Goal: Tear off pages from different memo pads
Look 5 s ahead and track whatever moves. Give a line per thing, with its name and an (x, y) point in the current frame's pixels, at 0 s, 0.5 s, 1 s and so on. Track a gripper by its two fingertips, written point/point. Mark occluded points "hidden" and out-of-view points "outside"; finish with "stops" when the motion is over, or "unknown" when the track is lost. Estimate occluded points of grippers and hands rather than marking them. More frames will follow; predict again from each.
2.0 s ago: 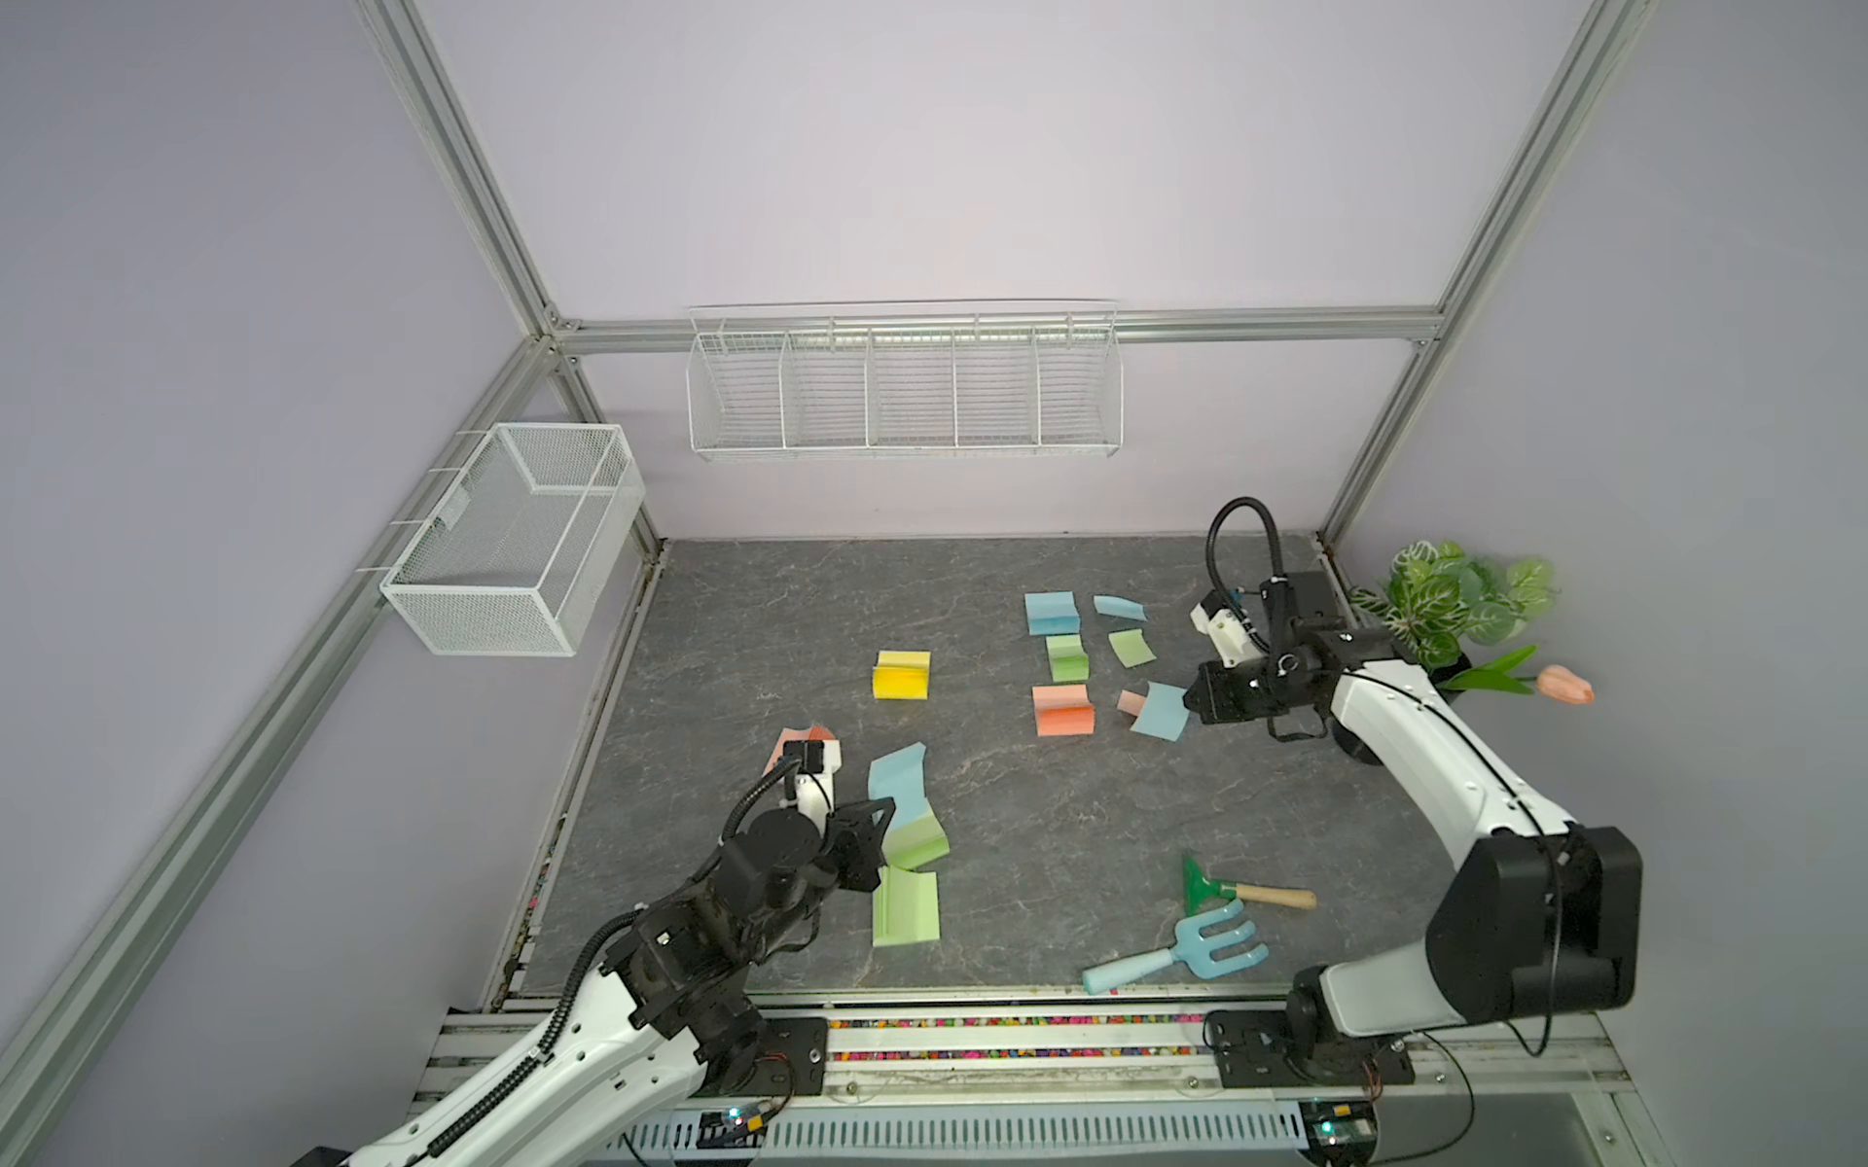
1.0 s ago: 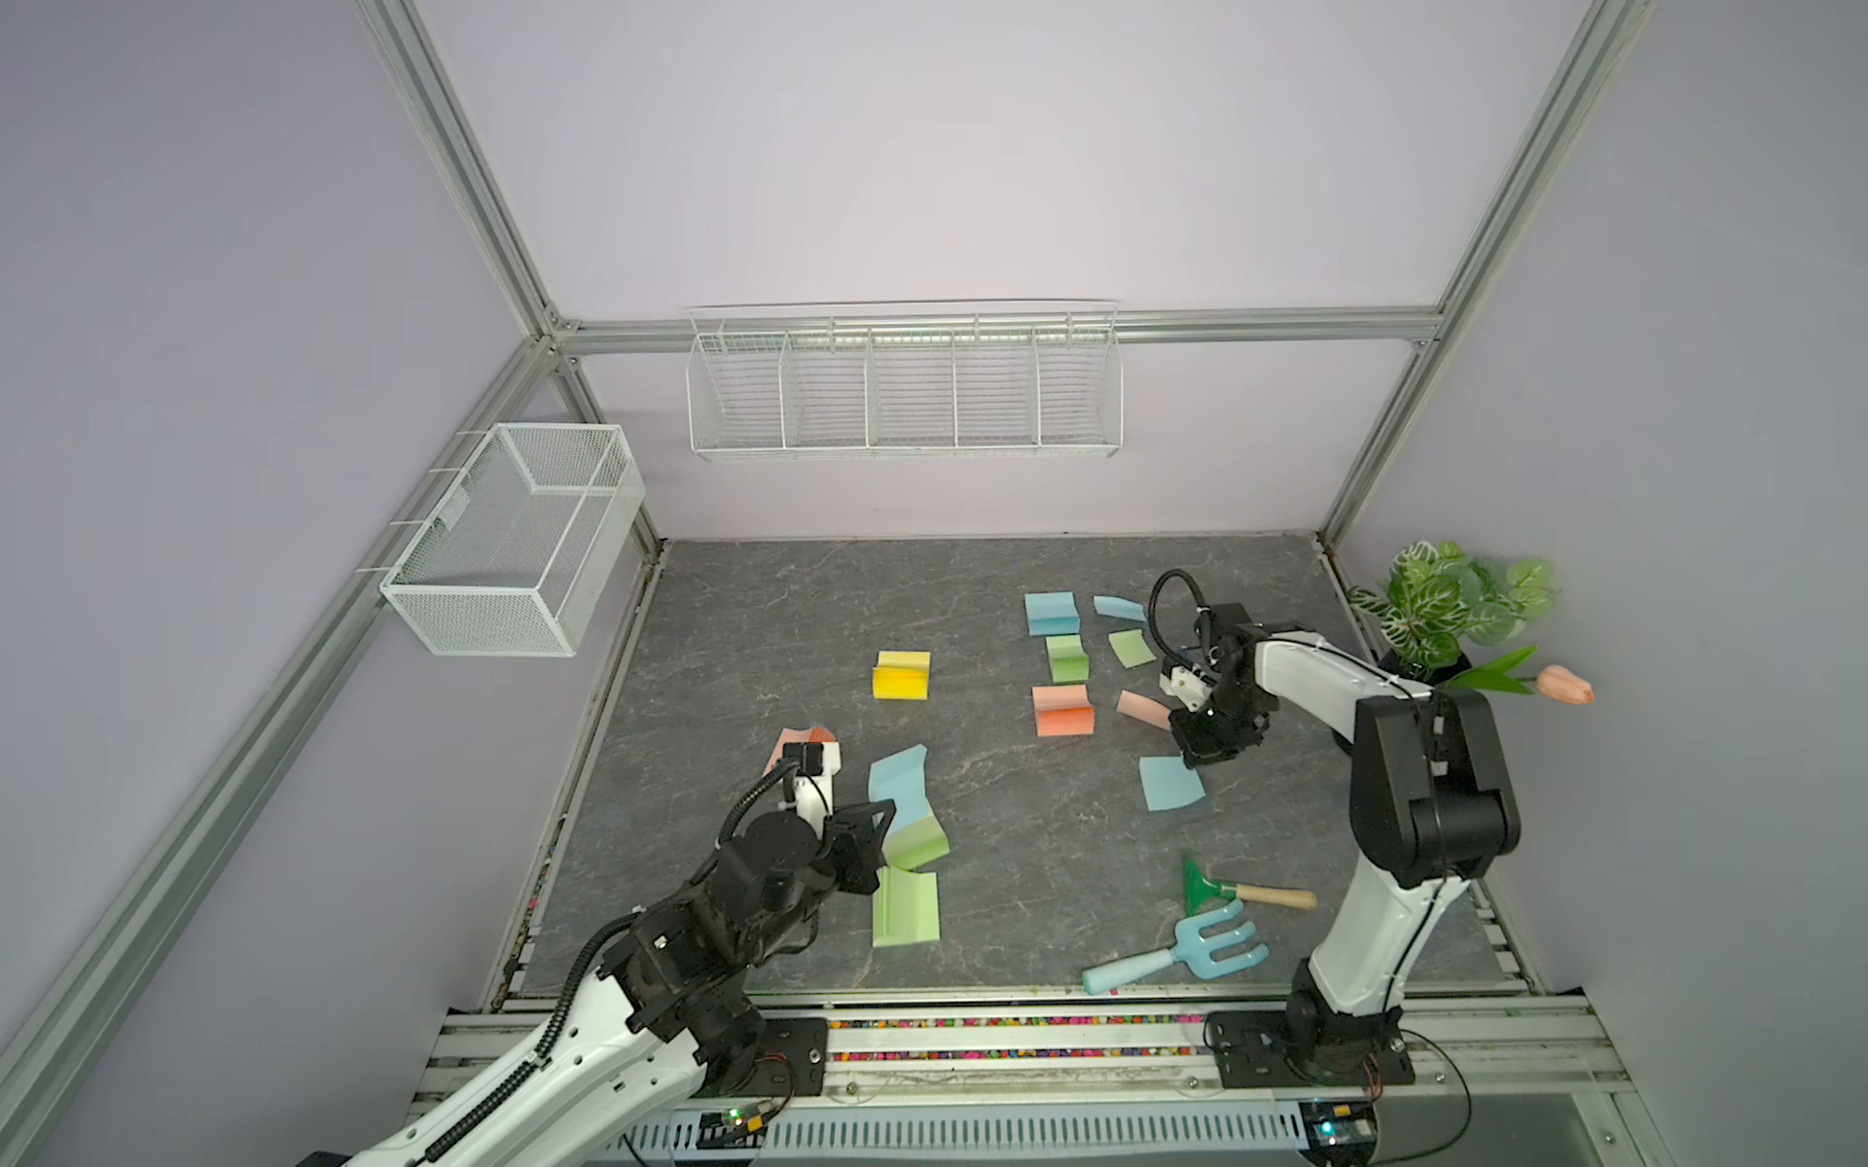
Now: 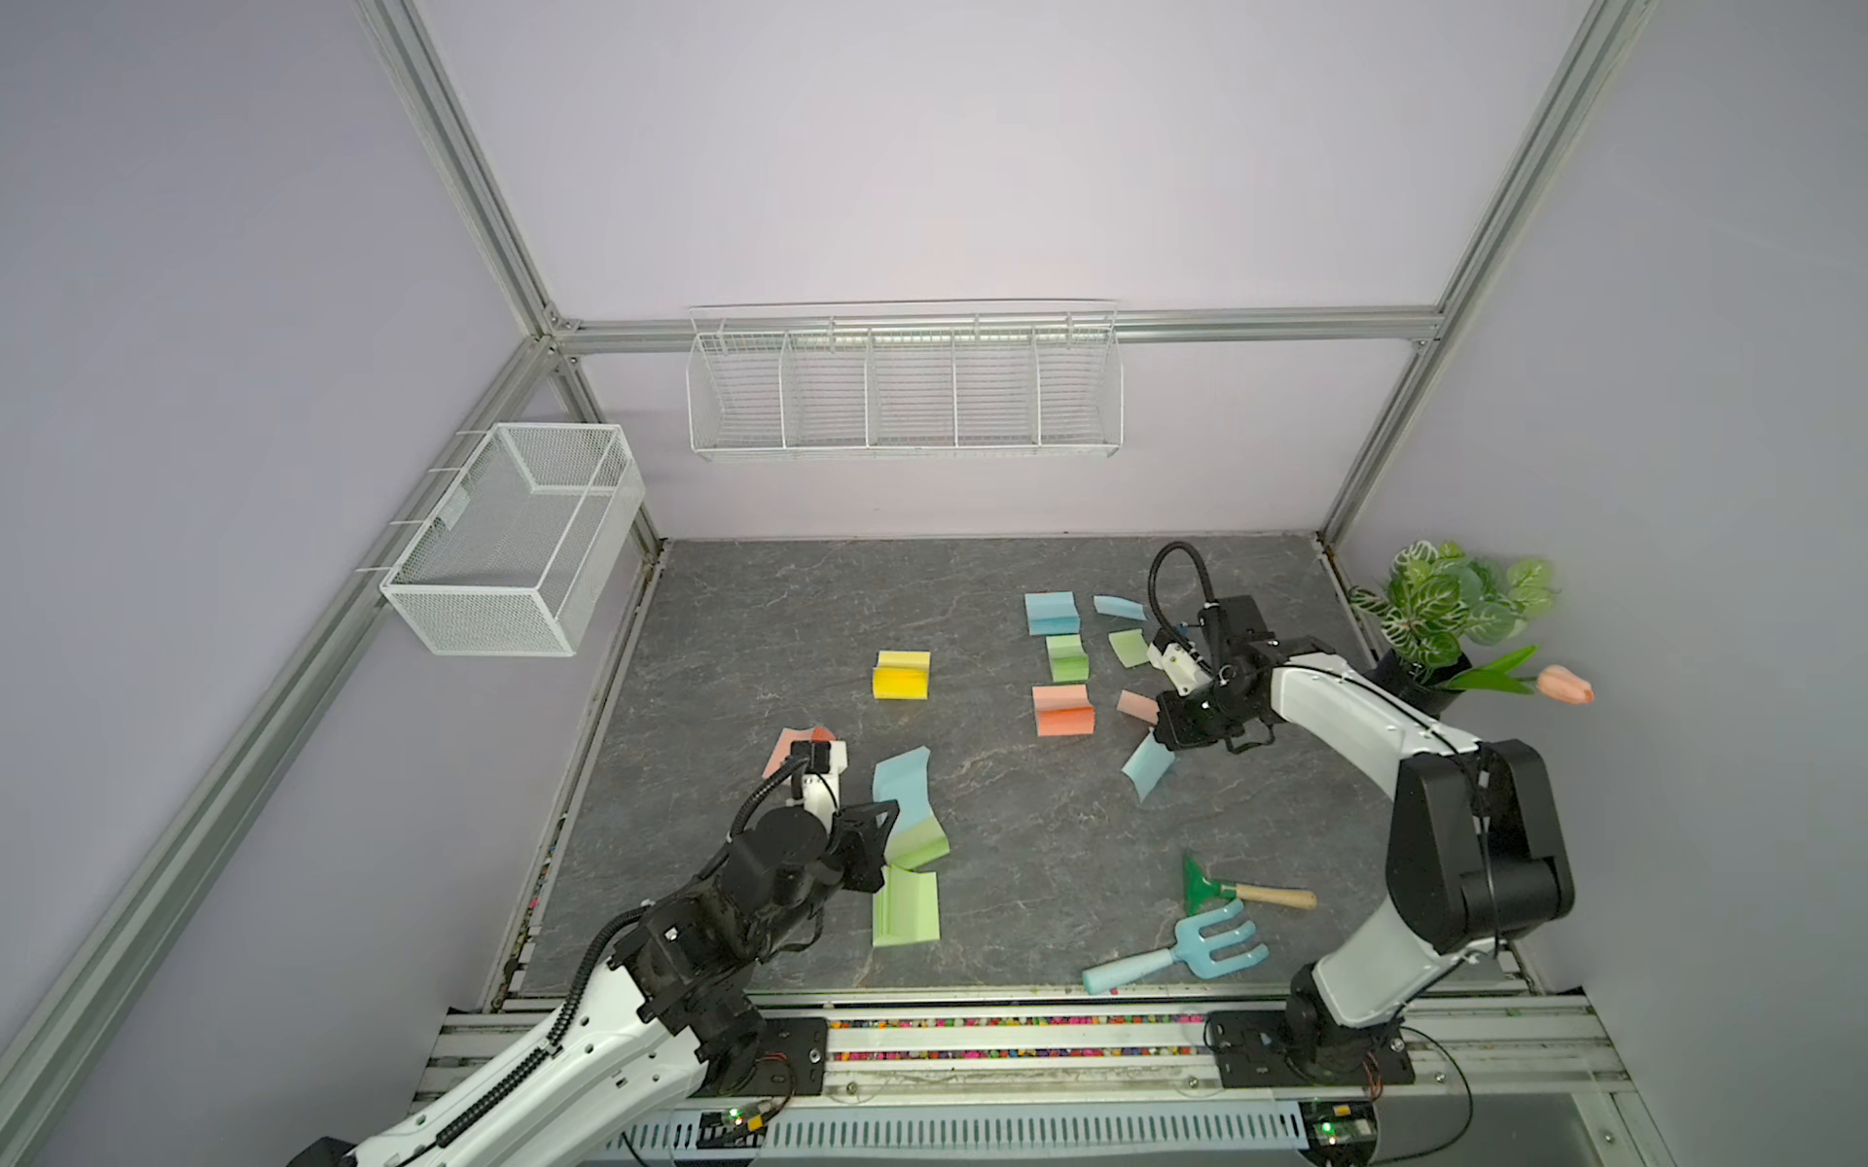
blue memo page: (1147, 764) (1147, 764) (1137, 757) (1128, 749) stops
blue memo pad: (902, 785) (902, 785) (947, 785) (991, 785) (1036, 785) (1065, 779) stops
green memo pad: (914, 837) (914, 837) (914, 837) (914, 837) (914, 837) (914, 837) (914, 837) (914, 837) (914, 837) (947, 843) (994, 855)
green memo page: (914, 837) (914, 837) (914, 837) (914, 837) (914, 837) (914, 837) (914, 837) (914, 837) (914, 837) (947, 843) (994, 855)
robot's left gripper: (887, 807)/(893, 807) (887, 808)/(893, 808) (935, 816)/(941, 816) (965, 802)/(970, 802) (1023, 797)/(1028, 796) (1056, 794)/(1060, 792) (1030, 787)/(1055, 776) (930, 749)/(981, 736) (840, 838)/(897, 820) (907, 836)/(948, 827) (977, 843)/(1011, 835)
robot's right gripper: (1156, 738)/(1158, 737) (1167, 754)/(1180, 754) (1181, 718)/(1219, 717) (1183, 740)/(1225, 737) (1183, 739)/(1228, 735) (1185, 742)/(1235, 737) (1194, 741)/(1250, 734) (1209, 753)/(1262, 753) (1137, 768)/(1189, 761) (1134, 782)/(1188, 773) (1121, 793)/(1176, 781)

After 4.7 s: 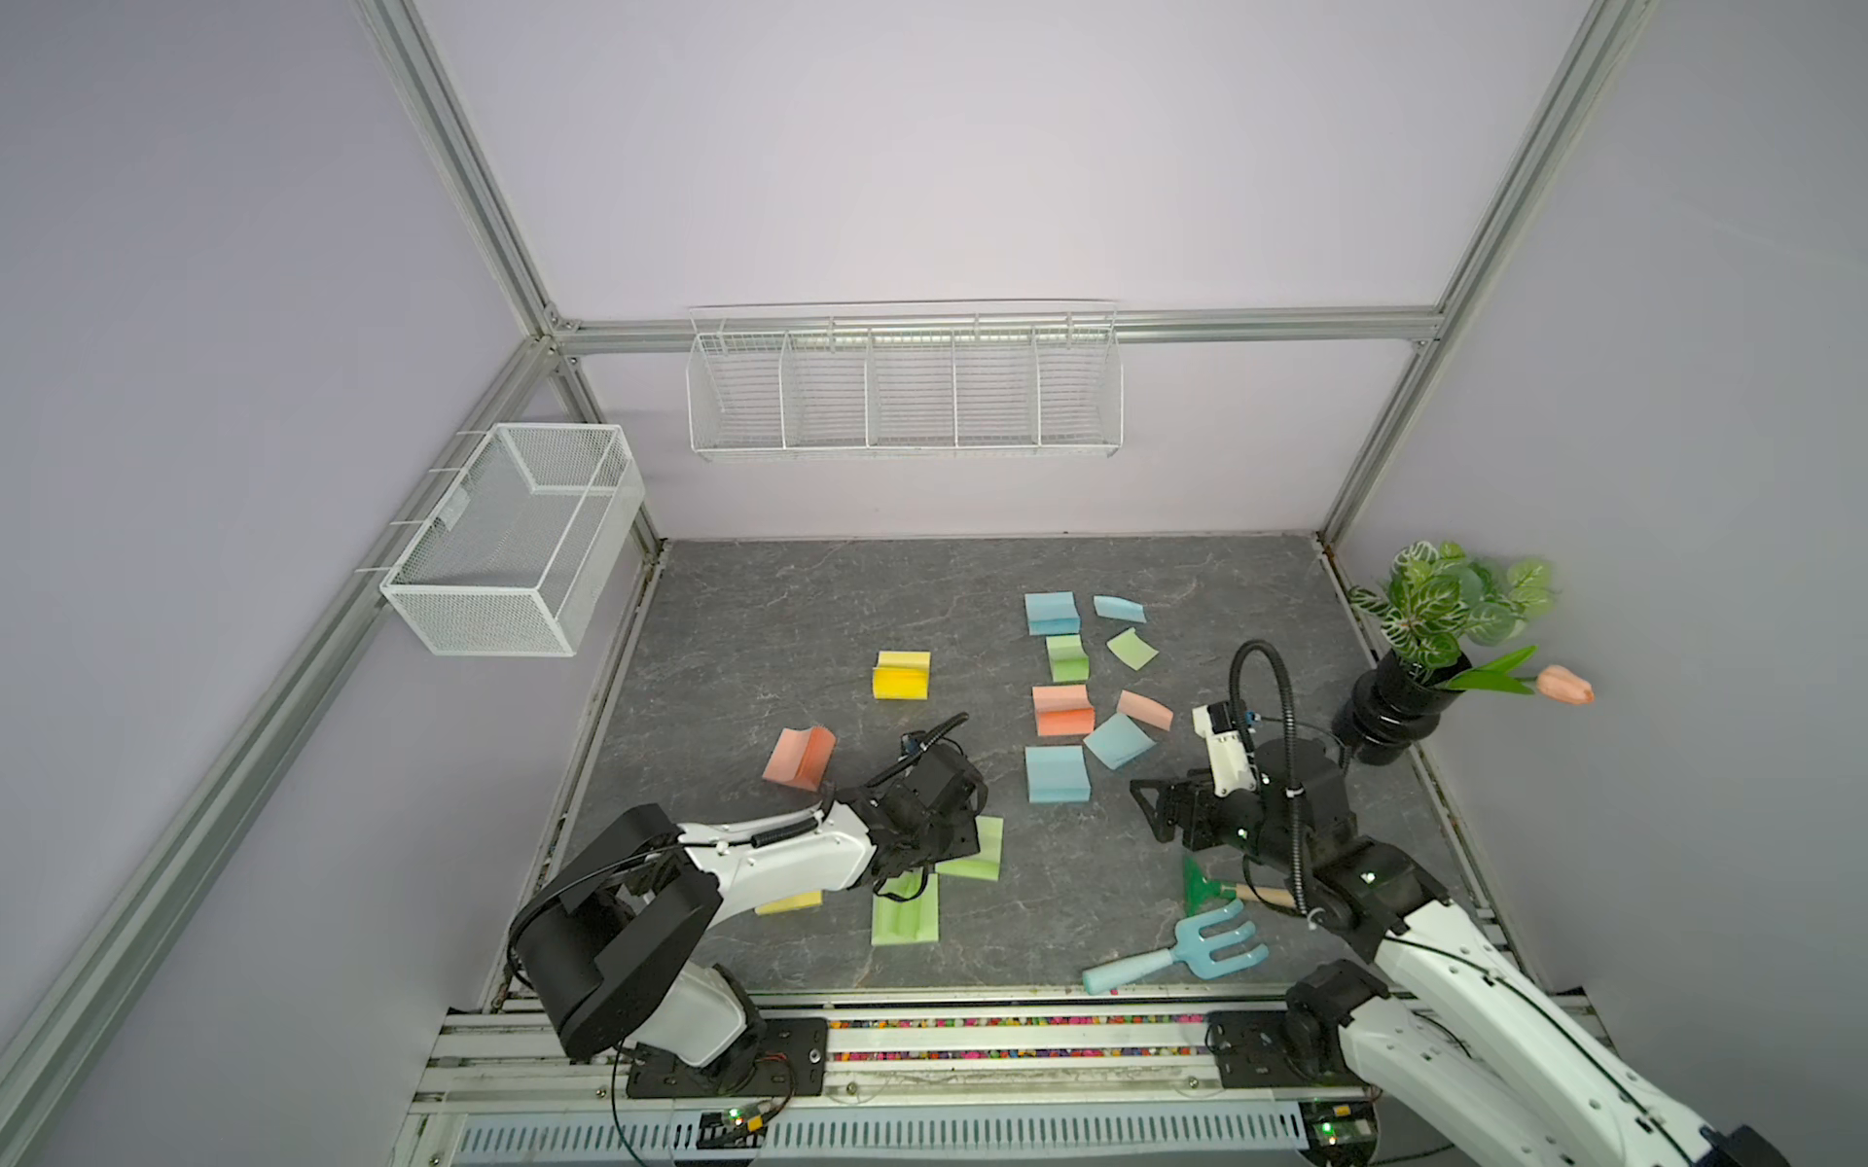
green memo pad: (969, 846) (1010, 861) stops
green memo page: (969, 846) (1010, 861) stops
robot's left gripper: (940, 834)/(975, 827) (987, 842)/(1020, 833) (956, 815)/(995, 815) (923, 831)/(963, 835) (942, 832)/(980, 839) (960, 855)/(990, 865) (973, 855)/(995, 863) (966, 842)/(991, 850) (965, 848)/(989, 856) (930, 819)/(955, 824) (901, 815)/(927, 818)
robot's right gripper: (1132, 785)/(1186, 776) (1111, 801)/(1166, 783) (1072, 866)/(1123, 830) (1043, 883)/(1092, 844) (1045, 873)/(1096, 836) (1048, 859)/(1101, 823) (1037, 867)/(1086, 828) (1034, 886)/(1082, 847) (1044, 870)/(1095, 832) (1016, 868)/(1059, 822) (1019, 859)/(1029, 843)

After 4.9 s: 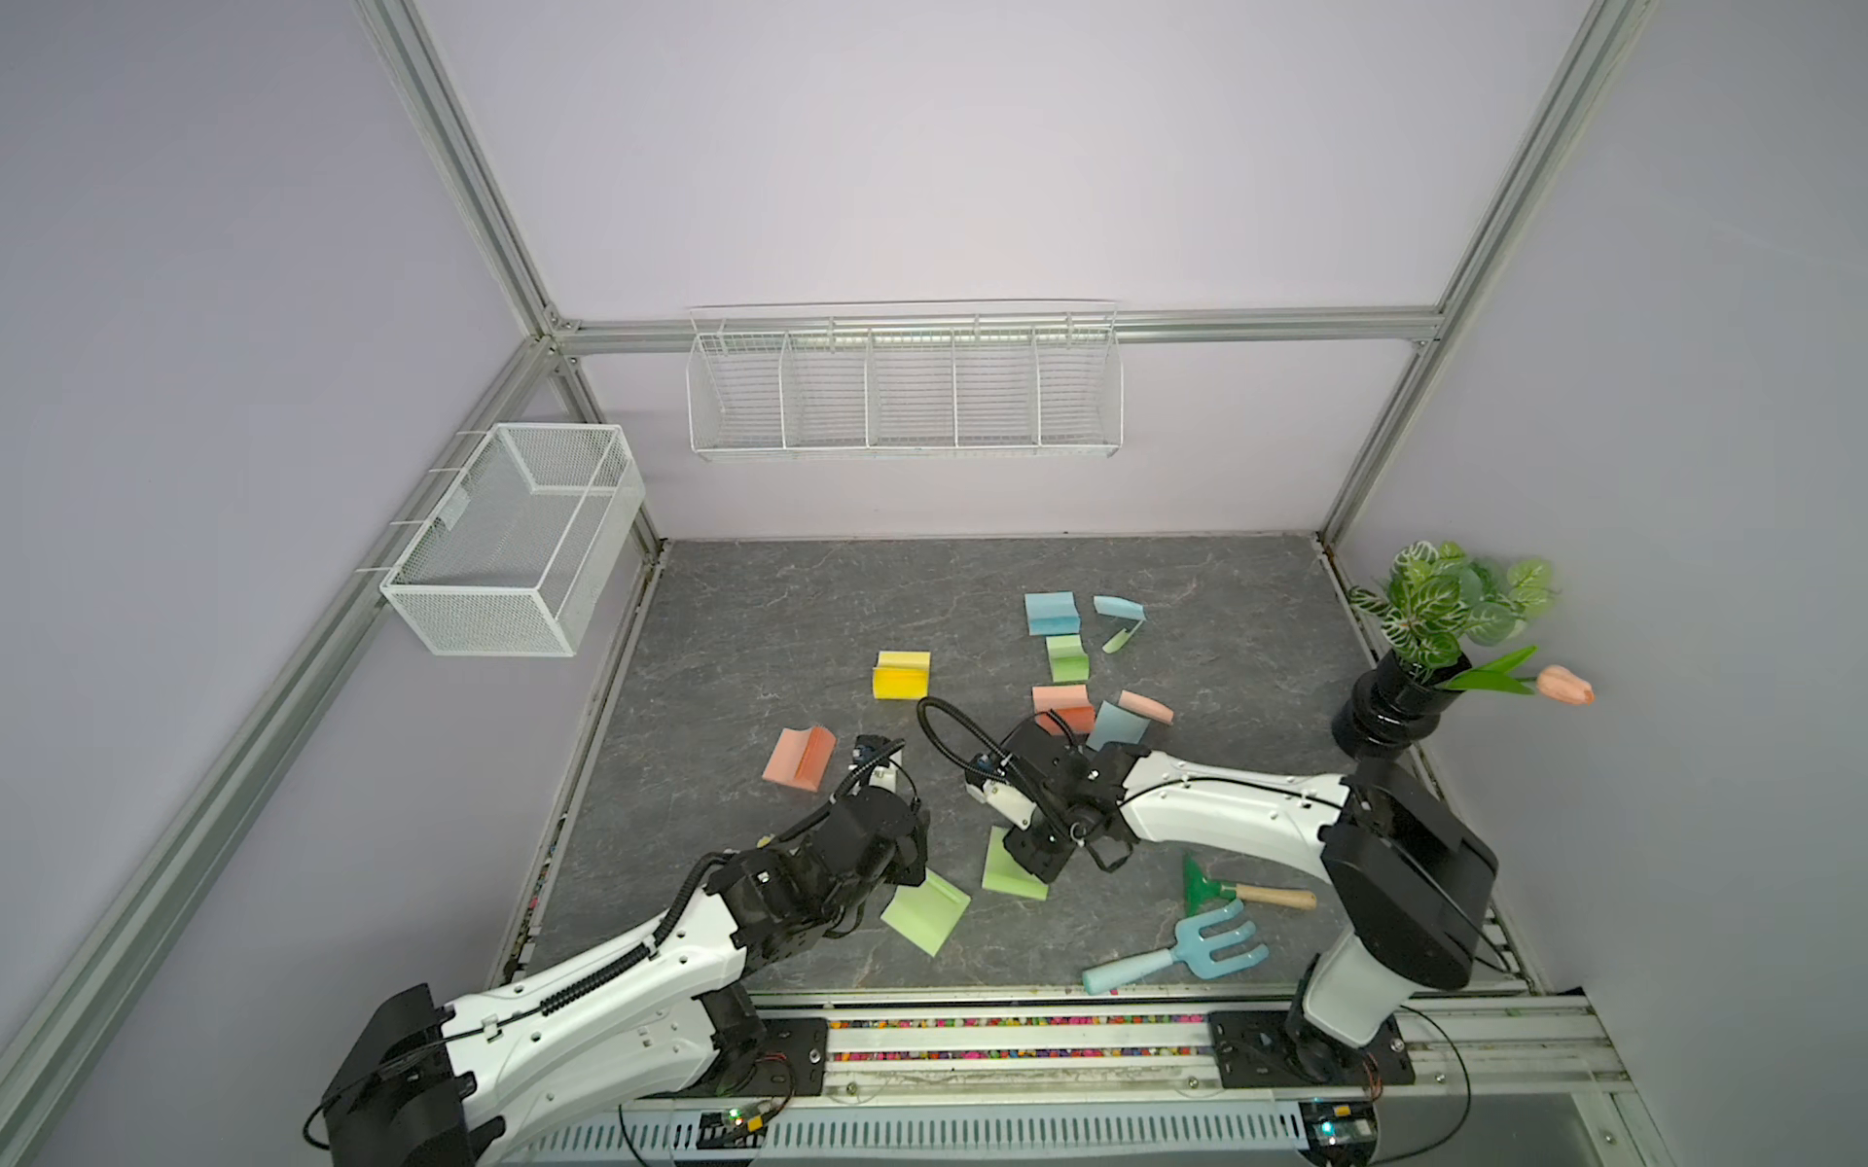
green memo pad: (1016, 861) (1006, 846) (1000, 832) (998, 837) (948, 808) (906, 792) (904, 797) (934, 810) (1017, 840) (1073, 840) (1074, 843)
green memo page: (1016, 861) (1006, 845) (1000, 828) (998, 831) (1030, 787) (1103, 787) (1138, 788) stops
robot's left gripper: (901, 815)/(927, 817) (919, 822)/(946, 828) (956, 829)/(997, 856) (983, 845)/(989, 850) (934, 817)/(940, 820) (887, 808)/(894, 810) (890, 816)/(896, 817) (921, 826)/(927, 827) (1002, 859)/(1008, 857) (1053, 853)/(1076, 843) (930, 798)/(978, 783)
robot's right gripper: (1017, 859)/(1031, 838) (1020, 835)/(1020, 832) (1019, 827)/(1019, 823) (1032, 841)/(1032, 837) (1054, 791)/(1054, 787) (1121, 768)/(1121, 765) (1160, 785)/(1159, 772) (1153, 813)/(1151, 744) (1182, 720)/(1255, 702) (1171, 742)/(1234, 736) (1133, 788)/(1192, 774)

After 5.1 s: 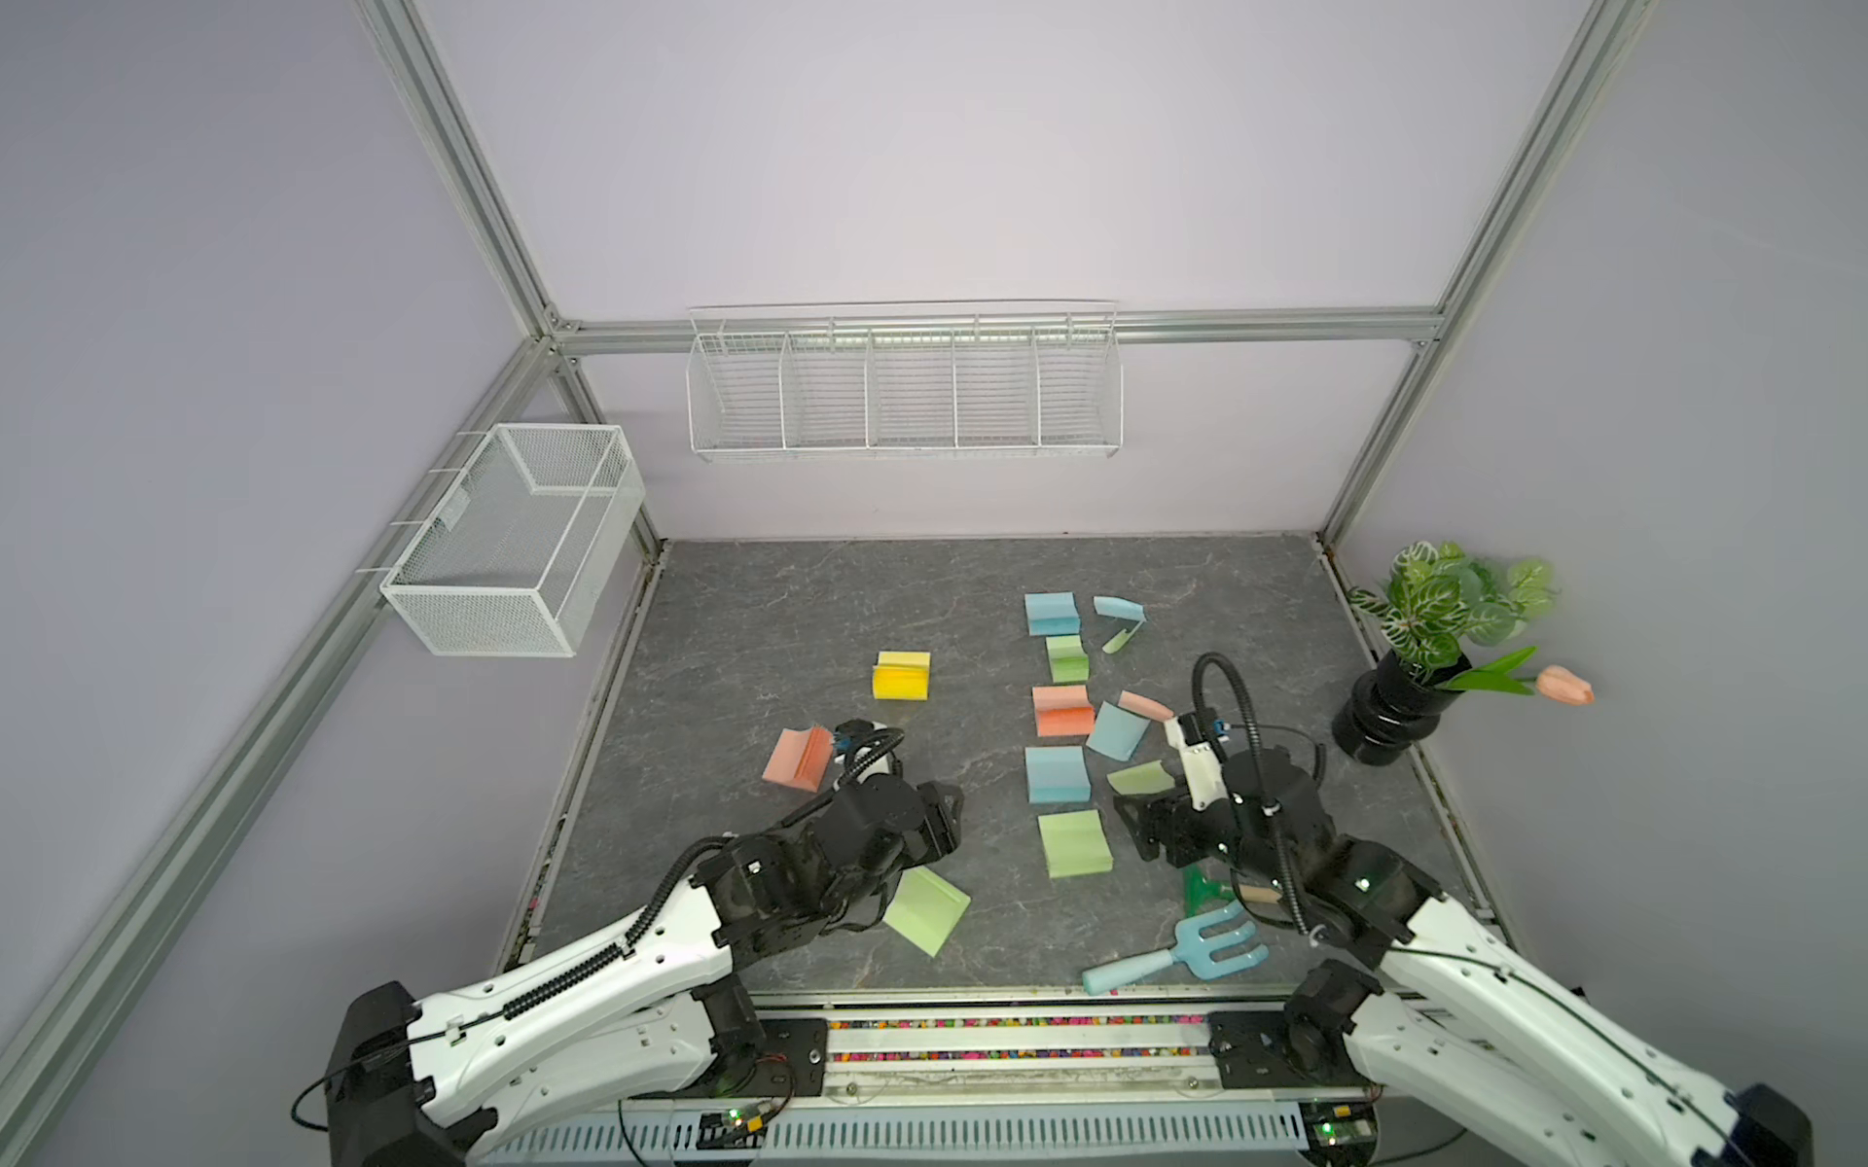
robot's left gripper: (912, 809)/(959, 794) (857, 923)/(884, 912) (909, 919)/(925, 911) (920, 864)/(935, 856) (974, 809)/(994, 805) (918, 884)/(960, 882) (890, 899)/(927, 893) (907, 914)/(946, 909) (894, 910)/(922, 905) (834, 897)/(863, 886) (815, 899)/(846, 887)
robot's right gripper: (1116, 801)/(1174, 782) (1022, 856)/(1070, 814) (981, 888)/(1026, 842) (1003, 866)/(1052, 823) (1038, 858)/(1089, 815) (1034, 872)/(1083, 826) (982, 869)/(1028, 824) (965, 878)/(1011, 832) (960, 887)/(996, 829) (968, 928)/(960, 857) (951, 903)/(940, 873)

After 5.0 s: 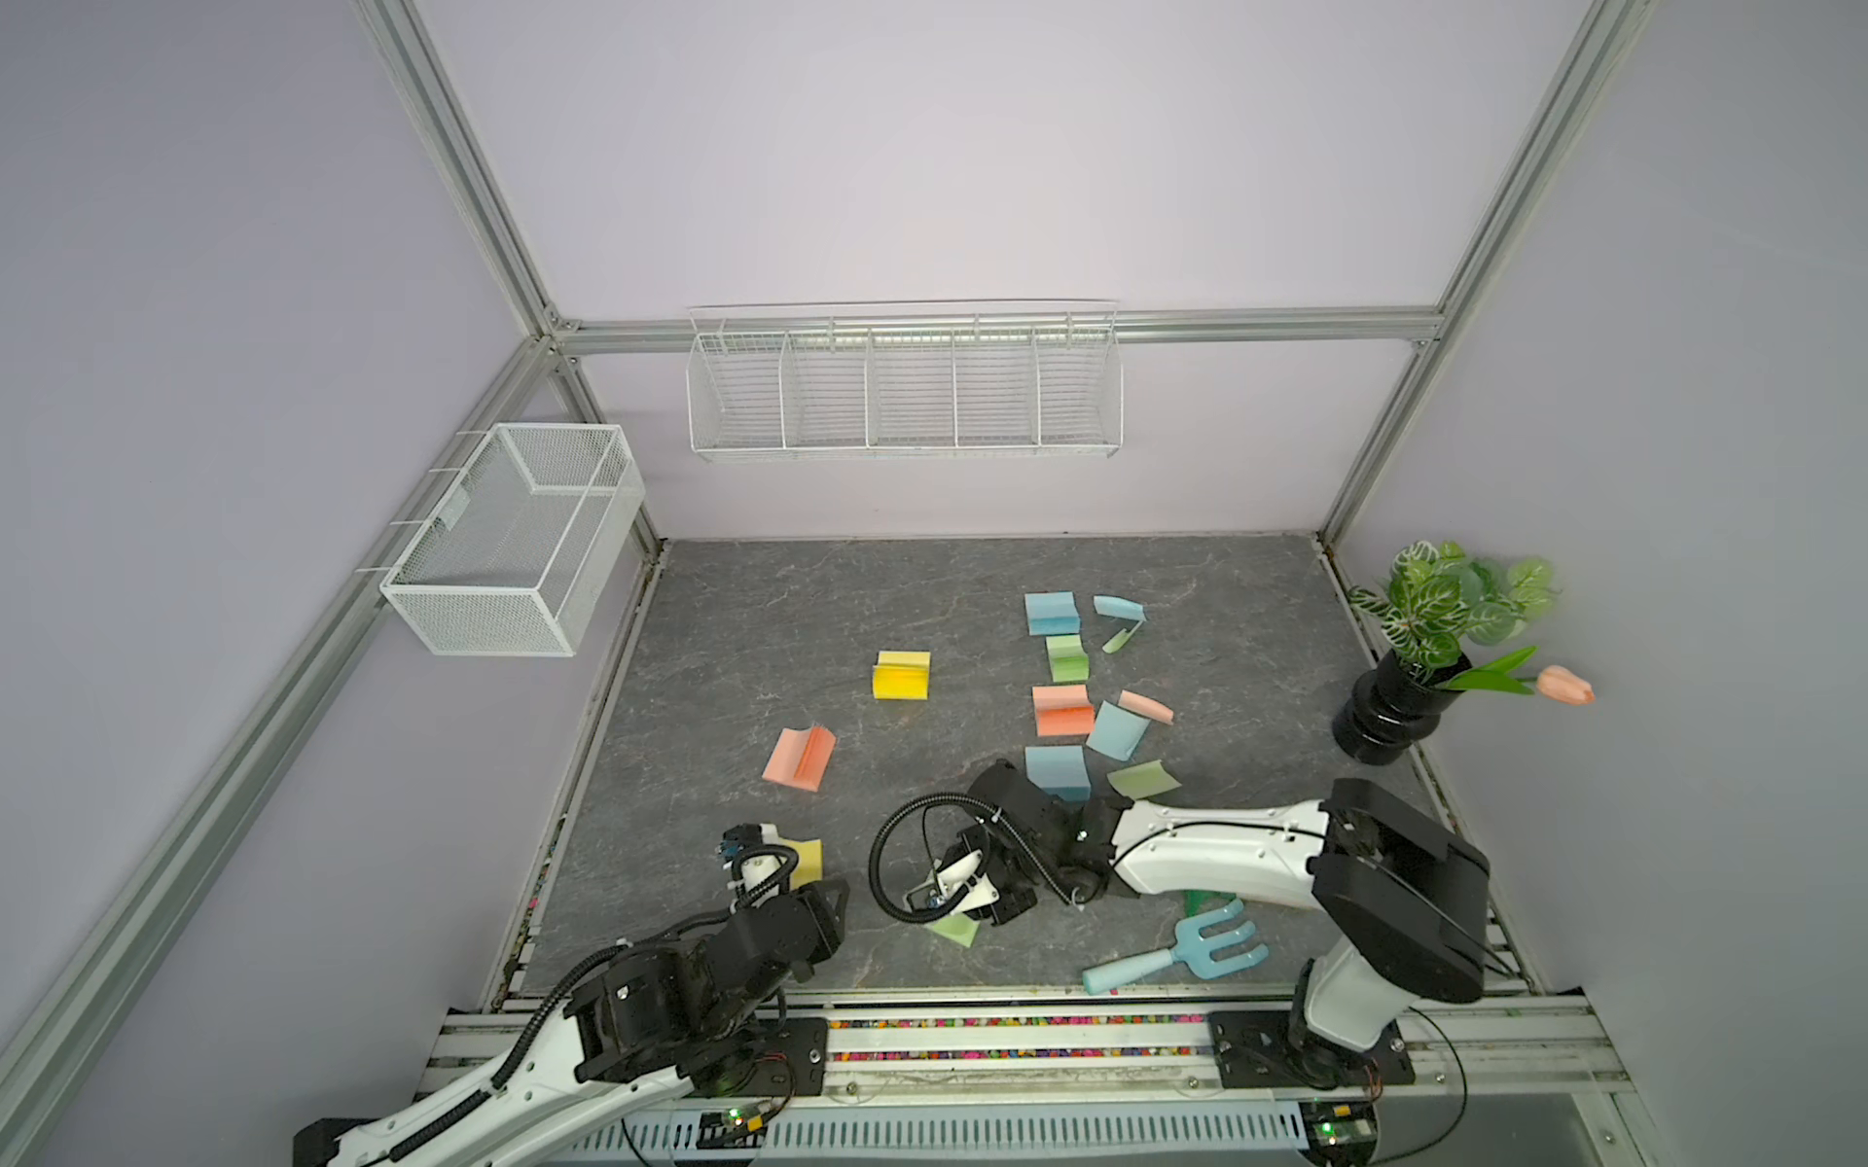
green memo pad: (954, 907) (957, 899) (970, 869) (971, 862) (954, 852) (925, 831) (884, 802) (878, 751) (882, 674) (966, 592) (946, 624)
curled green memo page: (954, 907) (957, 899) (968, 865) (971, 848) (977, 810) (995, 741) (1005, 654) stops
robot's left gripper: (815, 899)/(846, 887) (837, 890)/(873, 882) (901, 851)/(947, 861) (924, 852)/(966, 870) (945, 850)/(950, 852) (909, 829)/(914, 830) (861, 802)/(868, 803) (862, 792)/(869, 793) (871, 676)/(876, 674) (962, 588)/(966, 587) (939, 620)/(943, 619)
robot's right gripper: (951, 903)/(940, 873) (949, 880)/(948, 877) (973, 839)/(973, 836) (980, 832)/(979, 829) (993, 831)/(993, 827) (1011, 766)/(1012, 762) (998, 634)/(999, 631) (1009, 681)/(1010, 655) (1045, 664)/(1085, 605) (1059, 765)/(1098, 698) (1054, 774)/(1092, 705)

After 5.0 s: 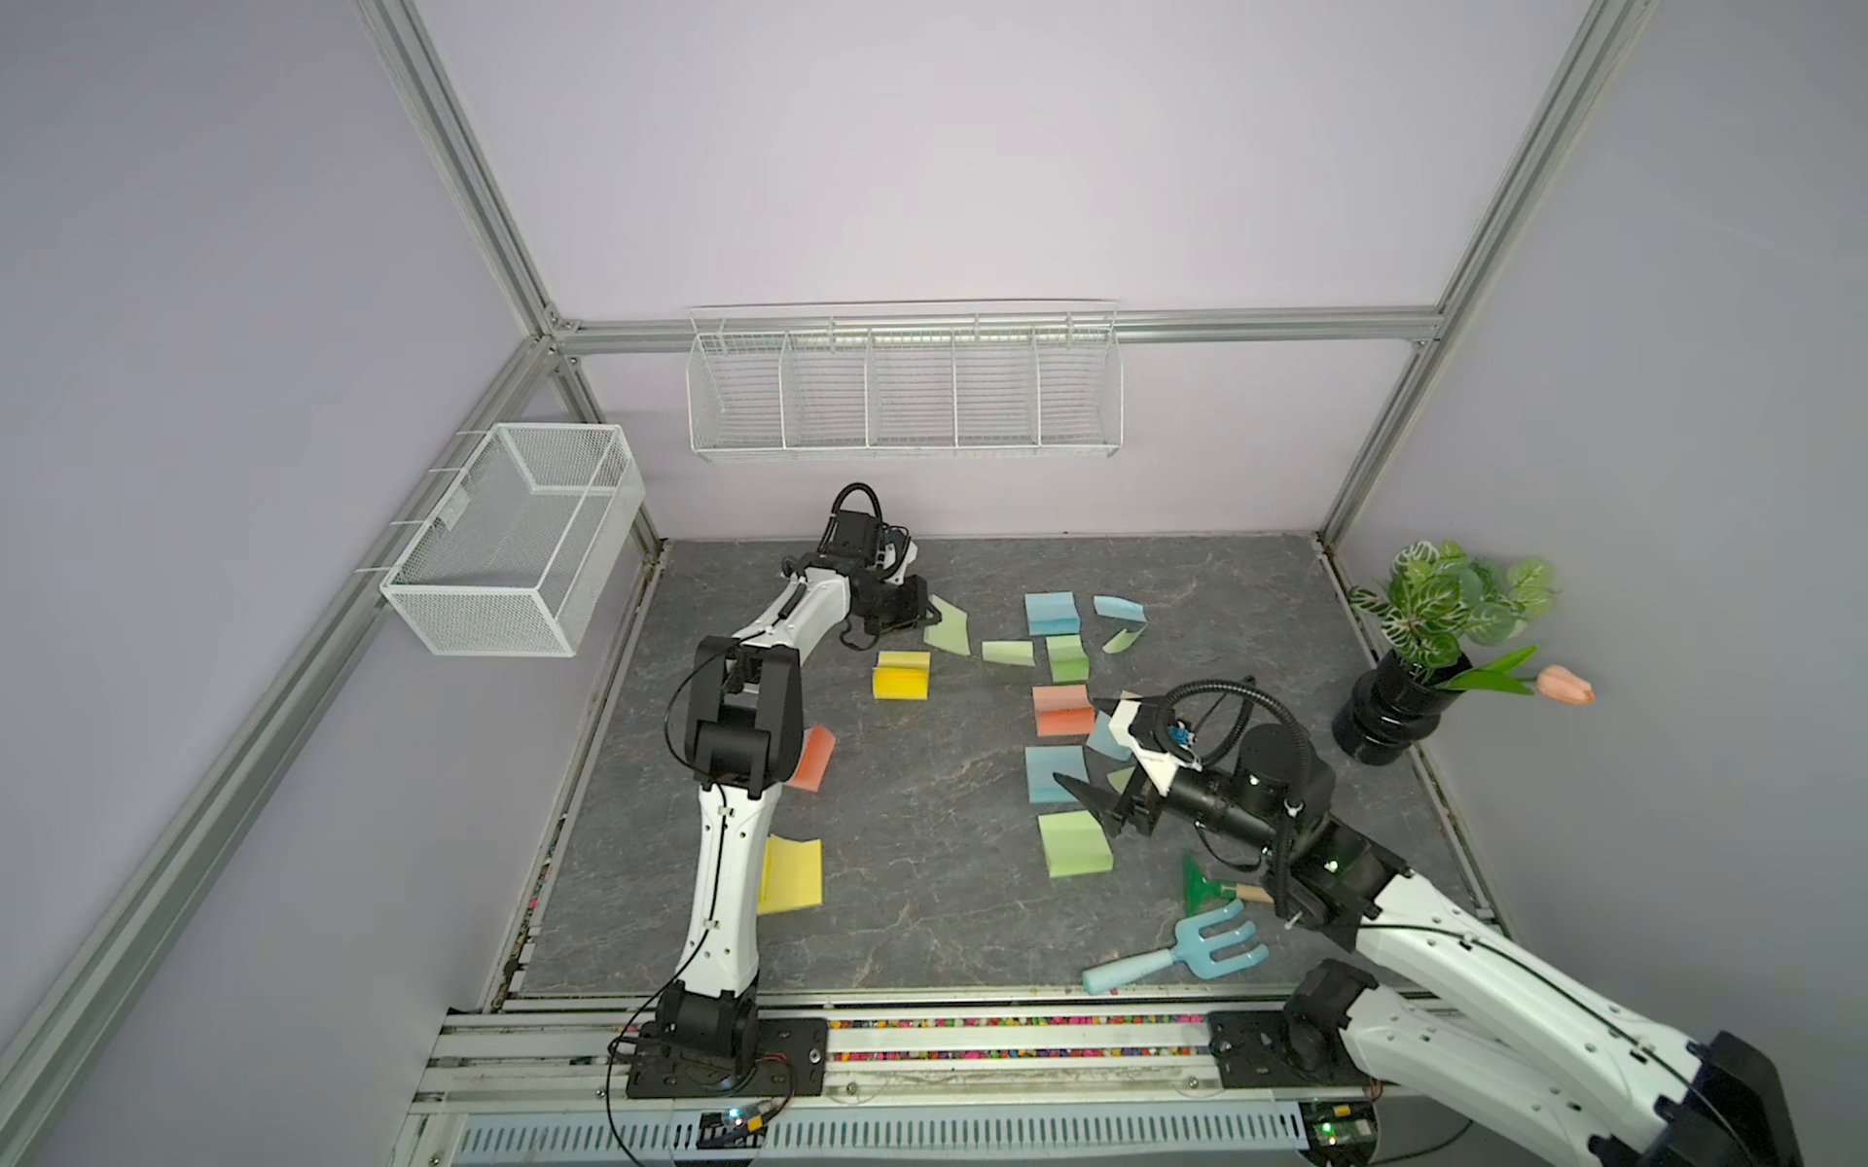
bright yellow memo pad: (902, 674) (879, 691) (858, 711) (855, 709) (860, 714) (899, 753) (956, 809) stops
robot's left gripper: (939, 620)/(943, 619) (919, 659)/(942, 651) (898, 693)/(929, 680) (848, 647)/(885, 635) (830, 681)/(866, 671) (876, 722)/(901, 717) (927, 807)/(956, 800) (916, 807)/(953, 799) (918, 832)/(953, 828) stops
robot's right gripper: (1054, 774)/(1092, 705) (1054, 781)/(1091, 710) (1053, 793)/(1088, 720) (1050, 791)/(1086, 726) (1056, 775)/(1100, 721) (1056, 777)/(1100, 723) (1068, 768)/(1120, 737) (1057, 790)/(1108, 761) (1033, 798)/(1083, 768) (1022, 806)/(1071, 774) (999, 802)/(1048, 769)

